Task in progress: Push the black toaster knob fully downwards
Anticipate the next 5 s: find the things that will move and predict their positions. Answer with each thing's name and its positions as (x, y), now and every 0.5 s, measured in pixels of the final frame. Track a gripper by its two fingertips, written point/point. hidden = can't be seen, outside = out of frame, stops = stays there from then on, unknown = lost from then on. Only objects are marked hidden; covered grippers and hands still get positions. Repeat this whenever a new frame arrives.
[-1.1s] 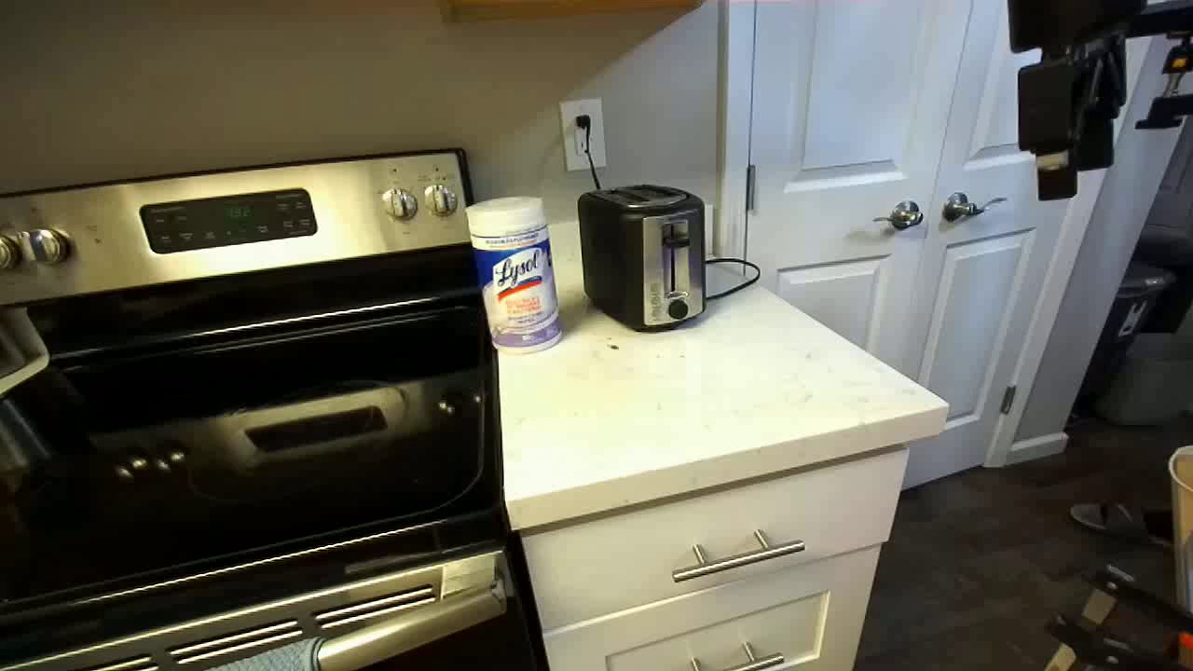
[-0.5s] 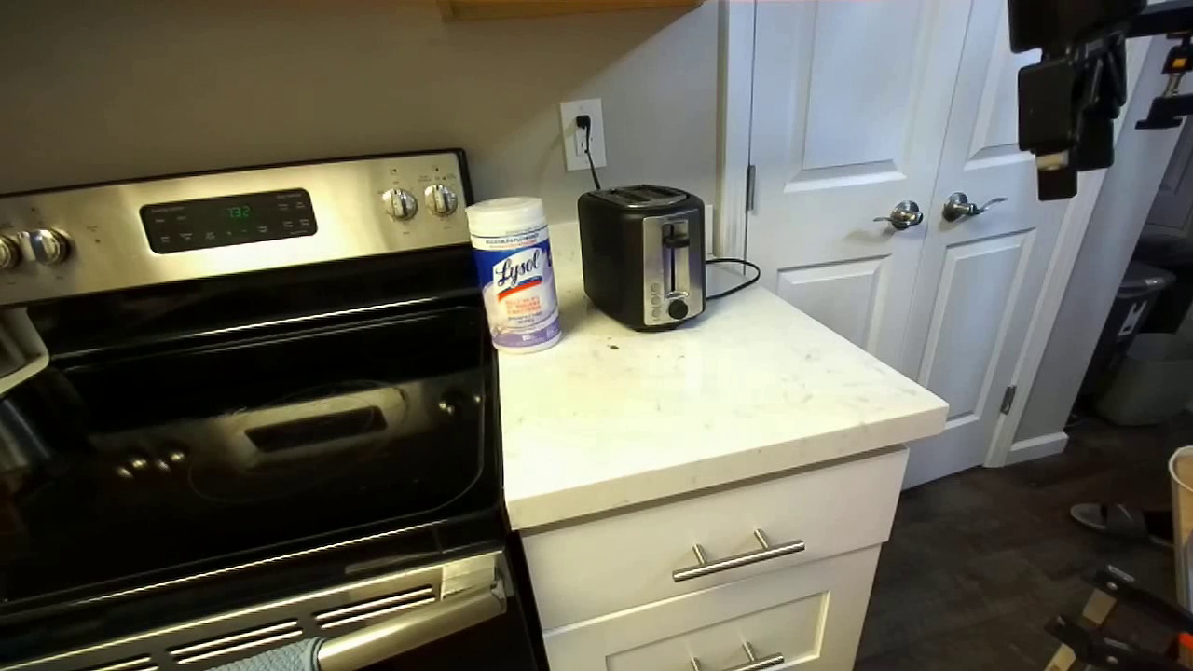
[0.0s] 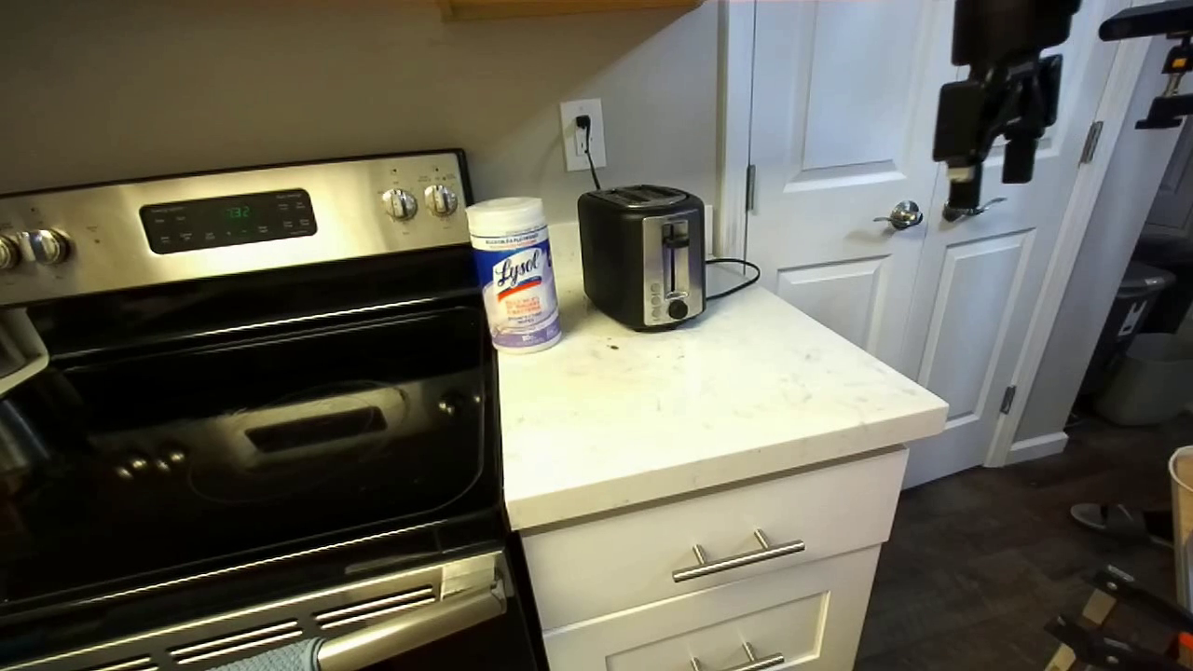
black toaster lever knob: (677, 240) (677, 240) (677, 240) (677, 240) (677, 240) (677, 240) (677, 240) (677, 242) (676, 259) (675, 276) (675, 289)
gripper: (1012, 184)/(962, 208) (837, 232)/(775, 244) (734, 218)/(670, 218) (681, 216)/(648, 214) (658, 218)/(657, 218) (670, 231)/(670, 231) (688, 235)/(687, 235) (687, 237)/(686, 237) (680, 240)/(680, 240) (675, 267)/(675, 267) (673, 286)/(673, 286)

